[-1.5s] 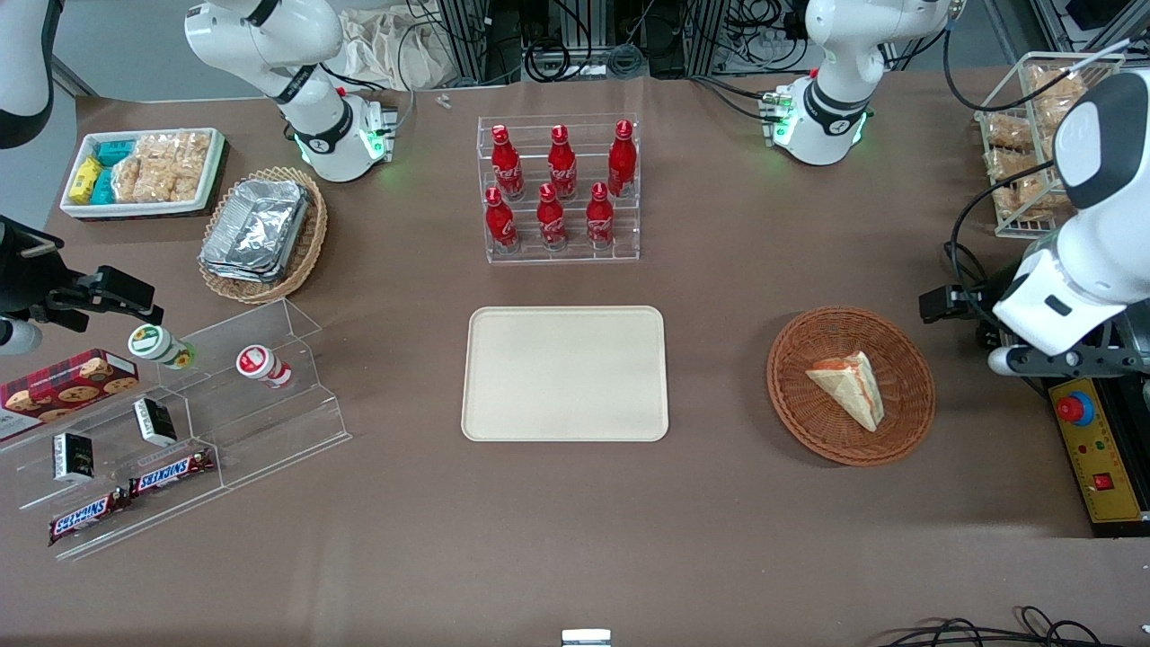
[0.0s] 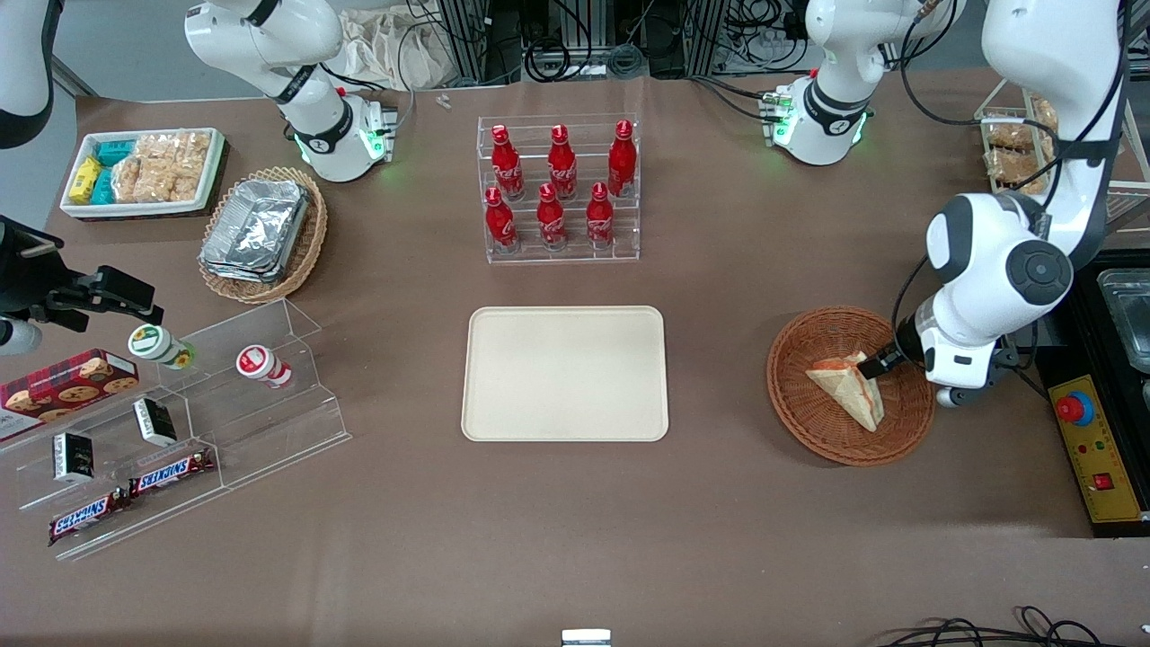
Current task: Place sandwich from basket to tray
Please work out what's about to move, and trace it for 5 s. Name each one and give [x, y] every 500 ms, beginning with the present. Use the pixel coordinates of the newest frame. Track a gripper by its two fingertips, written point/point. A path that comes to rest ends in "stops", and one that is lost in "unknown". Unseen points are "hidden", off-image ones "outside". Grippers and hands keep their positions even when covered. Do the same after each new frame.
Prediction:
wrapped triangular sandwich: [850, 386] [850, 386] [850, 386] [850, 386] [852, 391] [875, 389] [880, 372] [783, 374] hidden hidden hidden
gripper: [869, 376]/[906, 348] [870, 388]/[902, 356] [874, 403]/[906, 367] [840, 406]/[872, 373] [849, 400]/[864, 383] [882, 396]/[888, 389] [899, 365]/[909, 360] [719, 365]/[730, 364] [655, 372]/[664, 372] [638, 368]/[649, 368] [624, 379]/[669, 376]

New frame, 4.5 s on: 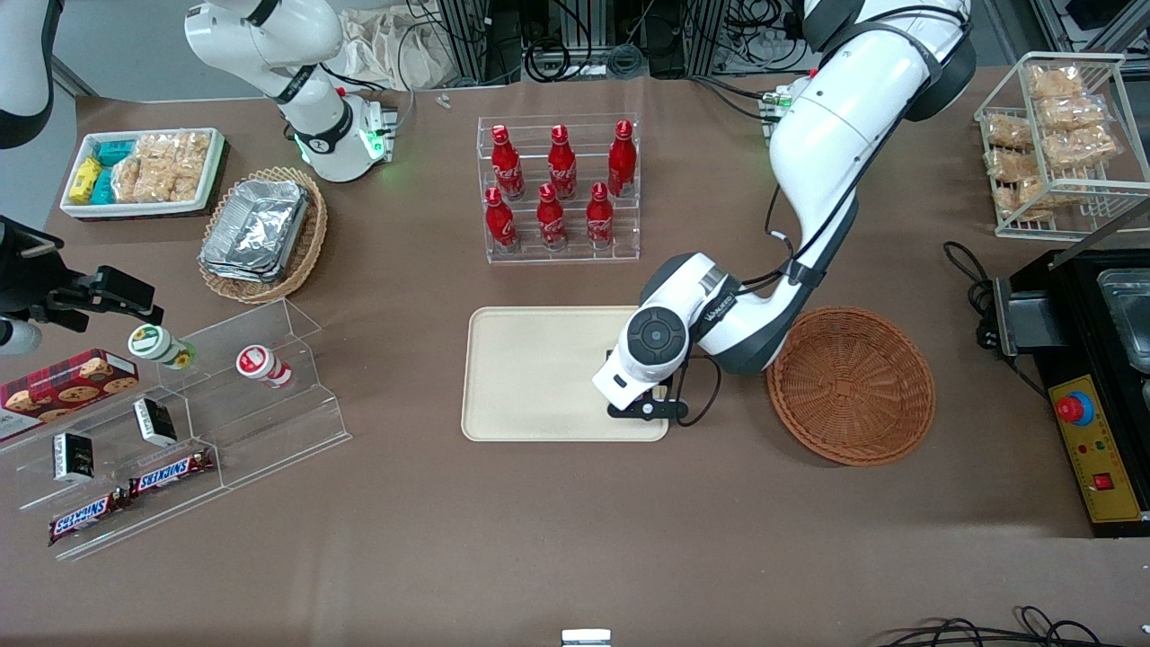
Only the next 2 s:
gripper: [637, 368]/[651, 368] [623, 381]/[670, 377] [720, 377]/[780, 362] [827, 318]/[894, 304] [901, 283]/[970, 273]

